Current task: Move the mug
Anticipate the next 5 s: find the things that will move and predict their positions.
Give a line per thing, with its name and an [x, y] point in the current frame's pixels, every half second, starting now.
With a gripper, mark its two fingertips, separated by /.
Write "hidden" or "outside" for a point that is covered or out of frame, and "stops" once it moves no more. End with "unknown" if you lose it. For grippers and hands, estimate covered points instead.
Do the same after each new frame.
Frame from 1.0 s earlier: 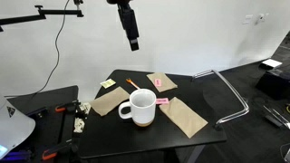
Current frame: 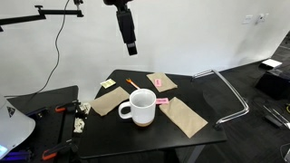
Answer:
gripper: [134, 53]/[131, 41] [123, 65]/[126, 51] [119, 81]/[126, 62] [127, 96]/[133, 75] [130, 110]/[136, 86] [130, 117]/[135, 93] [134, 123]/[138, 99] [137, 126]/[141, 102] [139, 126]/[142, 105] [143, 119]/[144, 111] [143, 115]/[144, 113]

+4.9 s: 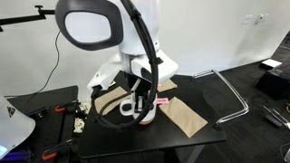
white mug with cork base: [141, 106] [135, 102] [121, 104] [114, 107] [112, 112] [111, 115] [109, 117] stops
gripper: [143, 116]/[144, 113] [136, 110]/[136, 108] [118, 111]/[119, 109] [109, 116]/[111, 113] [106, 123]/[109, 120] [105, 125]/[107, 122] [103, 127]/[105, 125] [99, 131]/[109, 121] [93, 130]/[114, 108] [83, 118]/[106, 97] [105, 91]/[119, 71]

